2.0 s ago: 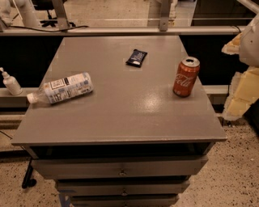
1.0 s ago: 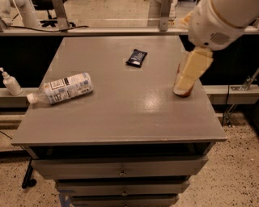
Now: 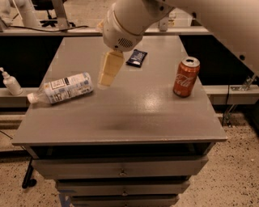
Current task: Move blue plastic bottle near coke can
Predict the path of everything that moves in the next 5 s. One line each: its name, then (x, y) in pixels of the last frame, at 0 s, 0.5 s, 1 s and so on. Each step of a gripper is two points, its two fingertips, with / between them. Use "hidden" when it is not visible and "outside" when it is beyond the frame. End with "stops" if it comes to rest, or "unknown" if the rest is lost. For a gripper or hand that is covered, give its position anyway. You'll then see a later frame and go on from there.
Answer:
clear plastic bottle with blue-white label: (63, 89) (63, 89) (63, 89) (63, 88) (62, 87) (64, 86) (67, 85) (70, 78) (74, 72) (79, 70) (82, 68)
robot gripper with yellow fingers: (102, 87)/(97, 28) (85, 93)/(80, 39) (74, 97)/(69, 48) (73, 98)/(69, 57) (72, 92)/(69, 70) (74, 91)/(71, 70) (76, 89)/(73, 71) (79, 81)/(75, 63) (81, 74)/(78, 57) (86, 71)/(82, 53) (88, 69)/(84, 51)

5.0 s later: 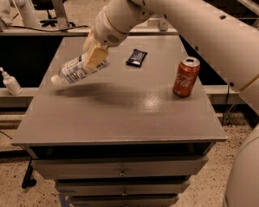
clear plastic bottle with blue-white label: (82, 68) (88, 63) (99, 54) (123, 47) (146, 42) (161, 42) (172, 46) (176, 48) (178, 50) (180, 50) (184, 47)
robot gripper with yellow fingers: (88, 69)/(84, 51) (93, 63)/(89, 44) (104, 54)/(99, 34) (129, 48)/(124, 27) (153, 44)/(148, 23) (168, 43)/(162, 24) (180, 46)/(173, 27) (184, 50)/(177, 31) (186, 52)/(180, 34) (189, 52)/(183, 34) (193, 49)/(186, 31)

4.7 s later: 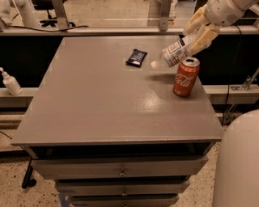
clear plastic bottle with blue-white label: (182, 49) (186, 46) (185, 45) (182, 48) (180, 55) (181, 62) (182, 67) (182, 71) (183, 73) stops
robot gripper with yellow fingers: (191, 51)/(184, 33) (194, 48)/(187, 30) (193, 47)/(185, 29) (191, 50)/(183, 32) (191, 56)/(184, 38) (195, 63)/(186, 46) (196, 69)/(188, 52) (197, 74)/(189, 56) (197, 78)/(190, 59) stops

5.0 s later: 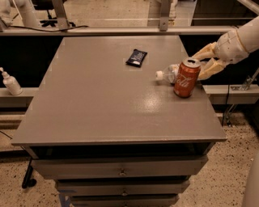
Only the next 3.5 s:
robot gripper with yellow fingers: (199, 78)/(191, 59) (201, 79)/(194, 60) (202, 80)/(195, 60) (210, 87)/(195, 48) (221, 89)/(205, 41) (235, 88)/(222, 36) (238, 83)/(231, 24) (236, 78)/(234, 15)

